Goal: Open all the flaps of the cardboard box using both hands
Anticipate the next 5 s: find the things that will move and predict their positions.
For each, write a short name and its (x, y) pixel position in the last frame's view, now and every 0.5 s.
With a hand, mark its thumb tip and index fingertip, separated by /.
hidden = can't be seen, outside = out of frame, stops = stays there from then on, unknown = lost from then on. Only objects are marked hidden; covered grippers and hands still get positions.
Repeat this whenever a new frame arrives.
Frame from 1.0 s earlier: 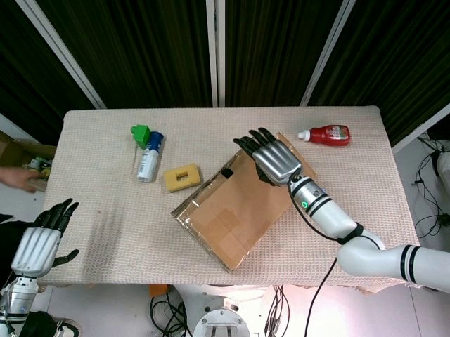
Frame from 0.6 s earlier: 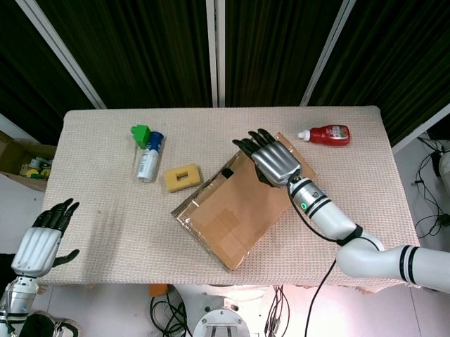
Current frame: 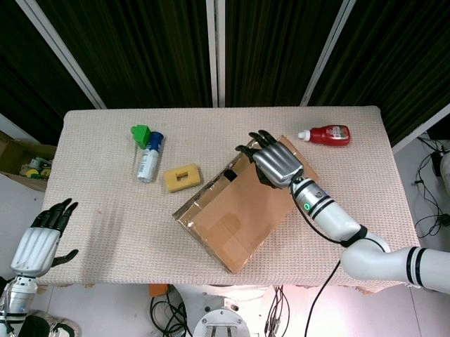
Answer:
left robot hand: (77, 251)/(77, 203) (79, 250)/(80, 203) (83, 251)/(84, 204) (84, 252)/(86, 204) (85, 252)/(86, 204) (80, 253)/(81, 205) (79, 253)/(80, 205) (76, 253)/(76, 204) (77, 253)/(76, 204) (78, 252)/(79, 204) (81, 250)/(82, 202)
right robot hand: (256, 166)/(236, 148) (263, 169)/(239, 149) (285, 188)/(256, 165) (322, 217)/(290, 189) (328, 217)/(301, 188) (282, 216)/(258, 189) (262, 212)/(240, 187) (251, 208)/(230, 183) (262, 199)/(241, 172) (285, 182)/(266, 149) (326, 157)/(313, 122)

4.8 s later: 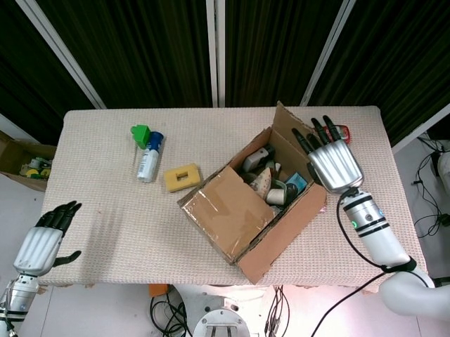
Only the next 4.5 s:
left robot hand: (80, 251)/(81, 204) (82, 248)/(84, 201) (148, 230)/(156, 184) (207, 215)/(219, 172) (240, 212)/(253, 173) (245, 217)/(257, 178) (234, 212)/(245, 170) (218, 209)/(229, 167) (191, 214)/(205, 175) (174, 223)/(188, 184)
right robot hand: (309, 164)/(292, 129) (351, 147)/(345, 111) (386, 162)/(394, 120) (415, 174)/(431, 131) (426, 179)/(445, 139) (425, 178)/(444, 138) (417, 176)/(434, 134) (409, 175)/(422, 132) (402, 177)/(414, 133) (401, 178)/(413, 136)

